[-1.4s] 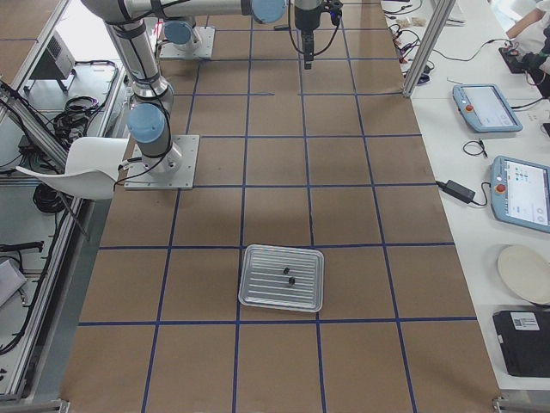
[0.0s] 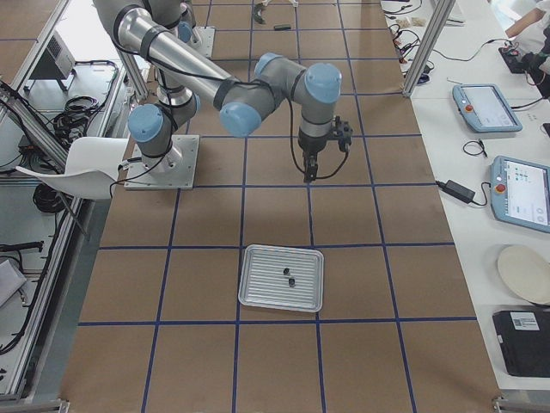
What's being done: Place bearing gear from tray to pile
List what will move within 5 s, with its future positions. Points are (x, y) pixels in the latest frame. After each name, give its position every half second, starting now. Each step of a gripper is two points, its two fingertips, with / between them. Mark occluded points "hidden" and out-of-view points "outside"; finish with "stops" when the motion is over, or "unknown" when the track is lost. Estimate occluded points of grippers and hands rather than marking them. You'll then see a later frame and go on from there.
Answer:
small black bearing gear: (286, 271) hidden hidden hidden hidden hidden (287, 270) (310, 208) (310, 154) (300, 104) hidden
robot's right gripper: (304, 172)/(304, 197) (284, 232)/(284, 258) (281, 251)/(282, 276) (283, 251)/(284, 276) (285, 255)/(287, 278) (285, 262)/(286, 273) (287, 264)/(287, 268) (311, 213)/(311, 216) (317, 138)/(317, 141) (300, 84)/(300, 87) (285, 78)/(285, 81)

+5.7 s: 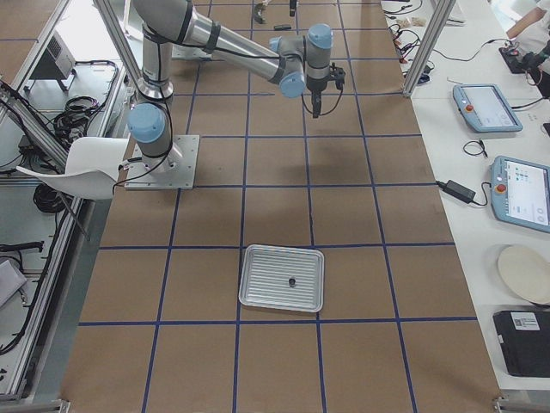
small black bearing gear: (292, 281) (292, 281) (292, 281) (292, 281) (292, 281) (295, 280) (297, 278) (300, 276) (299, 197) (299, 115) (293, 78)
robot's left gripper: (292, 7)/(292, 18) (296, 35)/(295, 47) (297, 60)/(295, 72) (294, 72)/(291, 84) (292, 77)/(289, 87) (290, 80)/(288, 87) (291, 81)/(290, 84) (301, 58)/(300, 61) (306, 18)/(305, 21) (295, 3)/(295, 5) (285, 9)/(285, 11)
robot's right gripper: (315, 103)/(316, 119) (325, 169)/(331, 189) (307, 233)/(312, 257) (296, 256)/(300, 281) (296, 267)/(300, 291) (295, 274)/(297, 289) (294, 278)/(295, 284) (310, 243)/(311, 250) (334, 154)/(335, 159) (314, 87)/(314, 91) (291, 76)/(291, 80)

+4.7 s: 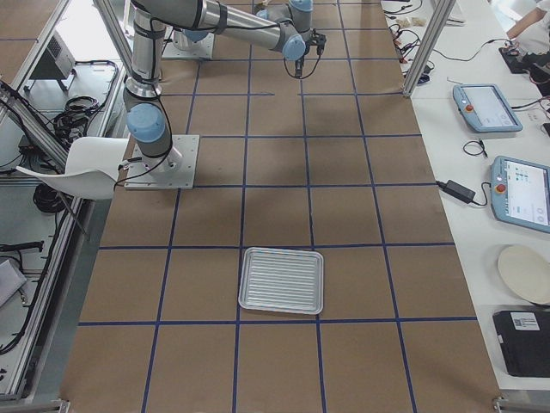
small black bearing gear: (298, 75) (289, 81) (288, 82) (288, 82) (288, 82) (288, 82) (288, 82) (288, 82) (288, 82) (290, 77) (297, 62)
robot's left gripper: (290, 4)/(290, 7) (282, 13)/(282, 15) (281, 15)/(281, 18) (288, 7)/(288, 15) (304, 10)/(304, 19) (306, 34)/(304, 45) (299, 61)/(296, 72) (292, 72)/(289, 83) (289, 75)/(287, 84) (288, 79)/(287, 83) (294, 69)/(293, 72)
robot's right gripper: (300, 75)/(299, 78) (290, 78)/(289, 83) (313, 78)/(315, 92) (320, 76)/(323, 93) (318, 66)/(321, 83) stops

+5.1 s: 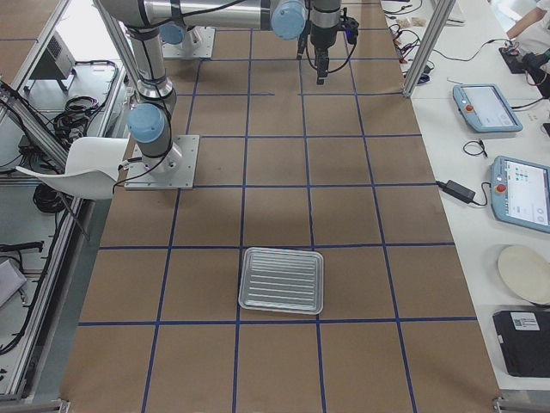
robot's left gripper: (298, 58)/(298, 60) (301, 19)/(301, 21) (291, 8)/(291, 10) (286, 9)/(287, 10) (283, 10)/(283, 12) (280, 13)/(280, 14) (280, 12)/(280, 15) (294, 1)/(295, 8) outside/(309, 1) outside/(300, 0) outside/(293, 3)

